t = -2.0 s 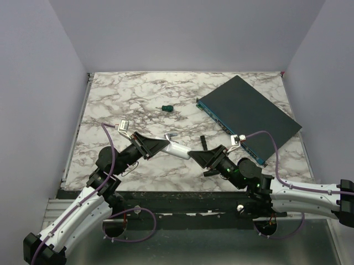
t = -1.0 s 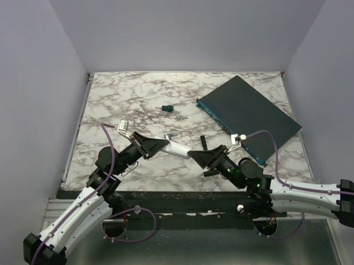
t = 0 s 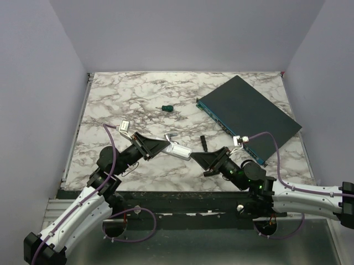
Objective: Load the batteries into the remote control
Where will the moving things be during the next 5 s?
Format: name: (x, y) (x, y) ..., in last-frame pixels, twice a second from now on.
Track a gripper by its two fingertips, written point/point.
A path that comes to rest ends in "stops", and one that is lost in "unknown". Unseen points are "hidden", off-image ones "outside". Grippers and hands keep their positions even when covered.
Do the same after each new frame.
white remote control: (174, 149) (174, 150) (173, 152) (173, 152) (172, 152) (168, 150) (157, 147) (150, 150) (148, 153) stops
white battery cover: (182, 151) (182, 151) (181, 153) (183, 161) (182, 175) (175, 179) (175, 179) (175, 179) hidden hidden hidden
robot's left gripper: (168, 142)/(168, 141) (168, 142)/(168, 141) (168, 145)/(169, 143) (168, 145)/(169, 144) (169, 145)/(169, 144) (162, 144)/(163, 143) (151, 139)/(152, 138) (146, 145)/(148, 144) (145, 147)/(147, 146) stops
robot's right gripper: (192, 153)/(195, 153) (192, 154)/(196, 154) (192, 153)/(196, 153) (192, 153)/(197, 154) (193, 153)/(197, 154) (193, 157)/(200, 157) (182, 168)/(192, 167) (181, 177)/(192, 173) (175, 181)/(186, 177) (169, 187)/(177, 183) (160, 189)/(169, 184)

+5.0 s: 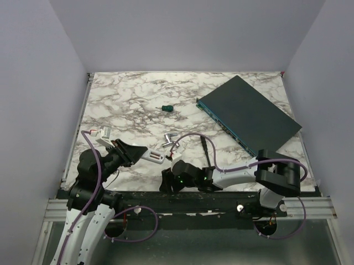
white remote control: (147, 153) (142, 152) (136, 150) (131, 149) (130, 150) (129, 150) (129, 150) (133, 150) (139, 149) (141, 149) (142, 150)
robot's left gripper: (144, 147)/(146, 147) (138, 145)/(140, 145) (127, 143)/(129, 142) (125, 143)/(128, 142) (125, 145)/(128, 144) (125, 144)/(128, 144) (125, 145)/(127, 144) (130, 144)/(133, 143) (136, 142)/(139, 141) (138, 143)/(140, 142) (141, 142)/(144, 142)
robot's right gripper: (160, 189)/(168, 184) (154, 184)/(163, 179) (155, 178)/(165, 174) (158, 172)/(168, 168) (161, 170)/(172, 167) (166, 171)/(177, 167) (163, 175)/(173, 168) (194, 165)/(206, 161) (211, 160)/(224, 160) (217, 157)/(230, 161) (221, 169)/(232, 173)

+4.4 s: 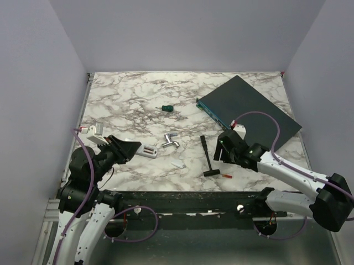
robot's right gripper: (216, 155)/(229, 158) (221, 166)/(232, 171) (226, 172)/(237, 178) (226, 174)/(238, 180) (223, 172)/(235, 178) (220, 170)/(232, 175) (215, 167)/(225, 172) (220, 169)/(231, 174) (222, 173)/(233, 178) (219, 170)/(232, 176) (220, 171)/(231, 175)

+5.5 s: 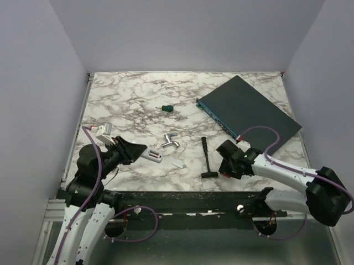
white remote control: (145, 152) (145, 152) (145, 153) (144, 154) (143, 154) (143, 154) (143, 154) (143, 154) (145, 151) (152, 152) (160, 152)
red and orange battery: (226, 175) (225, 173) (205, 158) (192, 152) (188, 152) hidden hidden (185, 151) (191, 148) (195, 154) (199, 160)
robot's left gripper: (143, 145)/(146, 145) (143, 145)/(146, 145) (143, 145)/(146, 145) (142, 147)/(144, 146) (141, 147)/(144, 146) (141, 147)/(143, 147) (141, 147)/(143, 147) (140, 147)/(143, 147) (141, 142)/(143, 142) (152, 143)/(154, 143) (155, 144)/(157, 146)
robot's right gripper: (222, 172)/(230, 175) (221, 169)/(229, 172) (203, 150)/(211, 153) (183, 148)/(194, 151) (183, 149)/(195, 147) (185, 155)/(193, 151) (184, 156)/(188, 154) (189, 160)/(190, 160) (194, 152)/(195, 153) (206, 145)/(206, 145) (200, 163)/(200, 162)

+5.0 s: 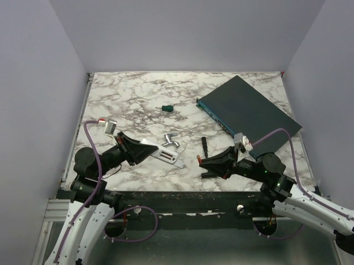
white remote control: (160, 152) (165, 159) (168, 162) (168, 161) (168, 160) (168, 160) (169, 155) stops
red and orange battery: (199, 160) (200, 174) (200, 177) (203, 176) (207, 175) (209, 173) (199, 154) (189, 149) (182, 152) (179, 156) (178, 157)
robot's left gripper: (155, 144)/(157, 146) (162, 151)/(163, 153) (167, 155)/(167, 158) (166, 155)/(167, 158) (165, 153)/(166, 156) (166, 153)/(166, 156) (165, 150)/(166, 152) (168, 150)/(169, 149) stops
robot's right gripper: (200, 163)/(200, 162) (202, 175)/(202, 173) (202, 177)/(202, 176) (202, 178)/(202, 177) (208, 175)/(208, 174) (208, 173)/(208, 172) (202, 158)/(202, 157) (188, 147)/(189, 146) (185, 158)/(185, 157) (182, 159)/(183, 158) (182, 162)/(182, 161)

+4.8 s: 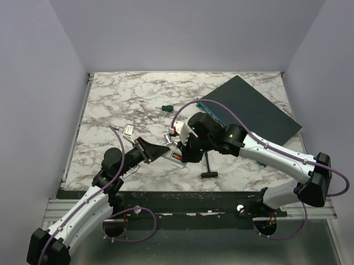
white remote control: (170, 155) (170, 155) (170, 155) (170, 155) (170, 154) (171, 152) (174, 154) (174, 153) (173, 150) (170, 148) (168, 147)
red and orange battery: (178, 156) (177, 157) hidden hidden hidden hidden (182, 158) (181, 156) (179, 152) (176, 149) (174, 148)
robot's left gripper: (168, 147)/(169, 147) (168, 148)/(169, 148) (167, 148)/(168, 148) (168, 149)/(169, 148) (168, 147)/(169, 146) (168, 146)/(169, 145) (170, 148)/(170, 148) (170, 146)/(170, 145) (165, 144)/(165, 143) (164, 142)/(162, 141) (161, 141)/(159, 140)
robot's right gripper: (182, 160)/(183, 159) (180, 162)/(181, 161) (179, 162)/(180, 160) (178, 163)/(180, 158) (178, 160)/(181, 154) (177, 157)/(179, 151) (175, 148)/(178, 141) (186, 147)/(190, 141) (193, 141)/(195, 139) (189, 142)/(190, 141) (189, 139)/(190, 138)

